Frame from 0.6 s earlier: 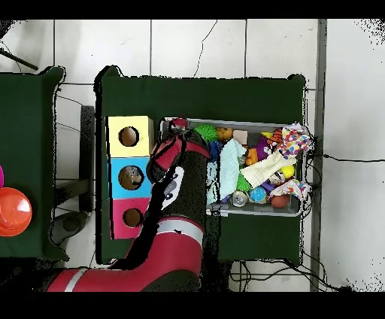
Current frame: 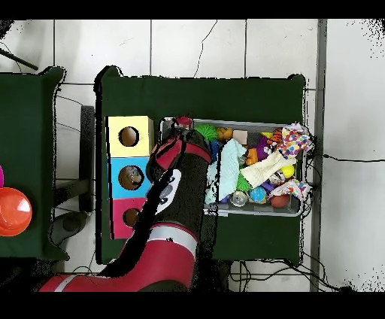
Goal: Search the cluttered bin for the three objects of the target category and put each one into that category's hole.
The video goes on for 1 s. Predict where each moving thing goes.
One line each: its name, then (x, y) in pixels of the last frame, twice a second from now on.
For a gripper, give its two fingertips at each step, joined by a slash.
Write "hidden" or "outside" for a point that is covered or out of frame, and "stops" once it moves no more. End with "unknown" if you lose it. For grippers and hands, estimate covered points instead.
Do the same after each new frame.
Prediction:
gripper: (187, 122)/(188, 112) (185, 121)/(186, 111) (177, 120)/(176, 109)

